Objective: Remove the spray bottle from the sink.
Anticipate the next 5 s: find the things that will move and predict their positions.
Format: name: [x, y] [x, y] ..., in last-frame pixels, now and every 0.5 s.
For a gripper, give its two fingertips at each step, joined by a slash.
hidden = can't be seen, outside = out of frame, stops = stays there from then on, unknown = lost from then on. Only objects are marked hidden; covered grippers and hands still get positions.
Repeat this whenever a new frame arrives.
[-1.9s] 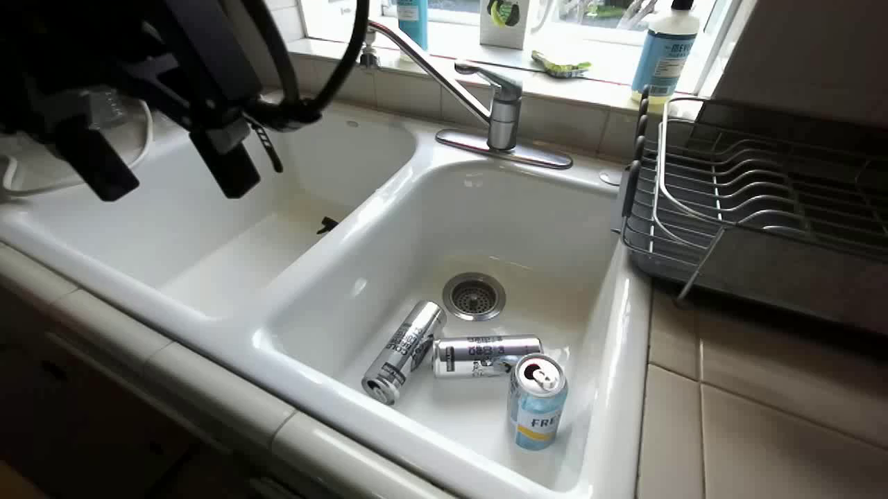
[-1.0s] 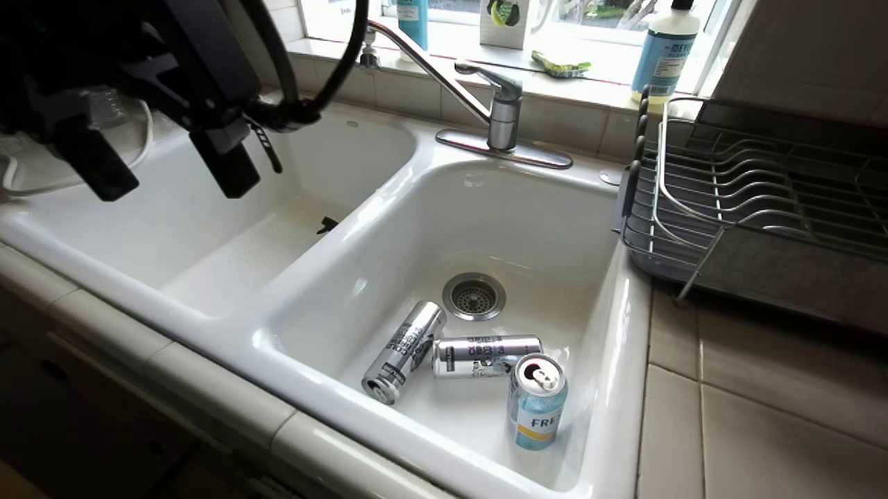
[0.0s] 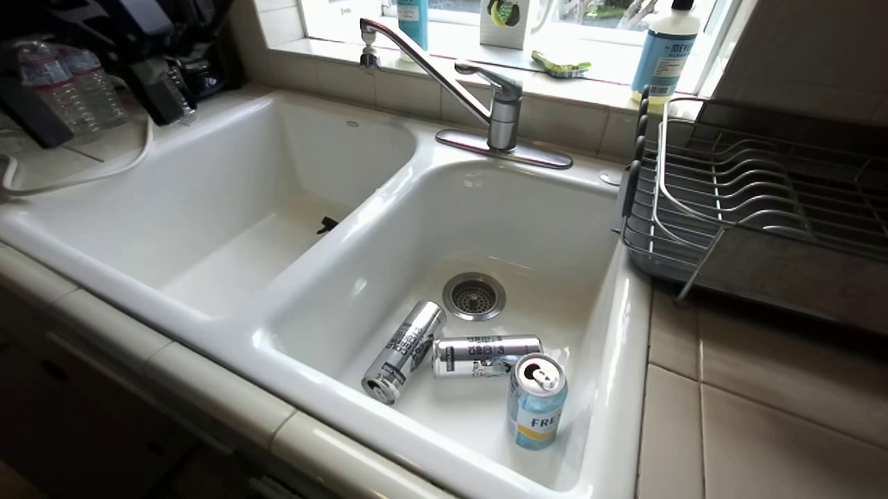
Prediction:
gripper: [179, 127]/[73, 148] [174, 88]/[93, 106] [182, 86]/[103, 102] [199, 103]/[127, 113] [228, 142]/[172, 141] [259, 162]/[209, 157] [262, 162]/[213, 157] [284, 176]/[242, 165] [302, 197]/[268, 183] [319, 208]/[291, 191] [320, 209]/[293, 192]

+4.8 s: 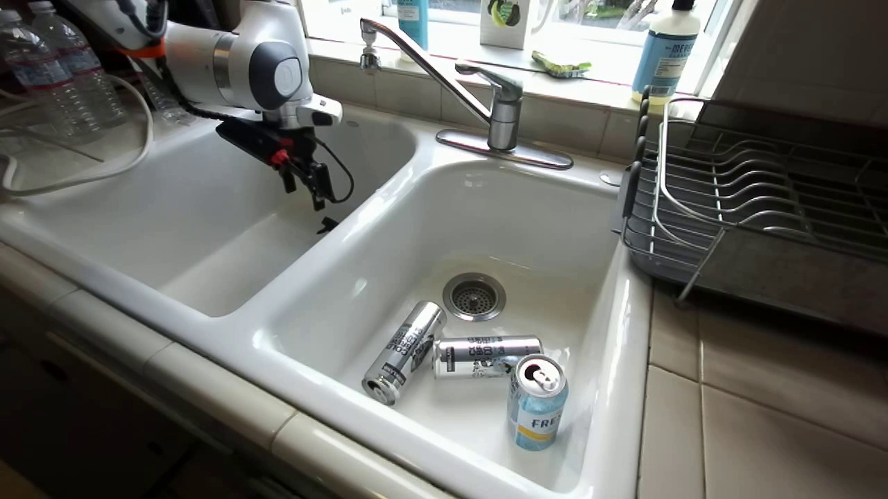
green spray bottle: [318, 258] [318, 258] [318, 258] [318, 258] [318, 258] [318, 258] [316, 258] [302, 255] [282, 238] [264, 203] [261, 161]
gripper: [320, 209]/[293, 193] [319, 215]/[295, 197] [330, 222]/[309, 204] [338, 231]/[312, 216] [354, 236]/[319, 229] [359, 253]/[321, 248] [345, 258]/[325, 255] [334, 249]/[315, 247] [303, 214]/[283, 209] [279, 169]/[258, 164] [270, 121]/[247, 117]

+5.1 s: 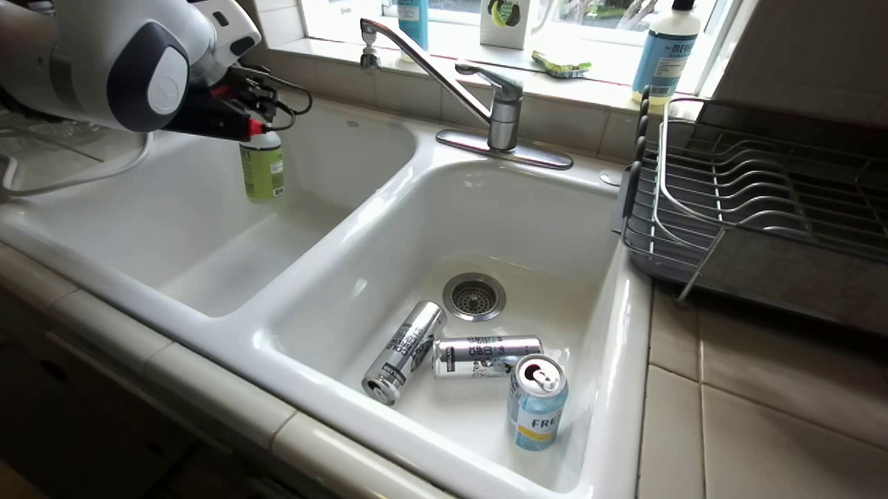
green spray bottle: [261, 155] [261, 117] [261, 68] [271, 22] [284, 7] [288, 5] [307, 5] [328, 10] stops
gripper: [269, 117]/[246, 113] [270, 109]/[247, 106] [252, 12]/[227, 13] outside outside outside outside outside outside outside outside

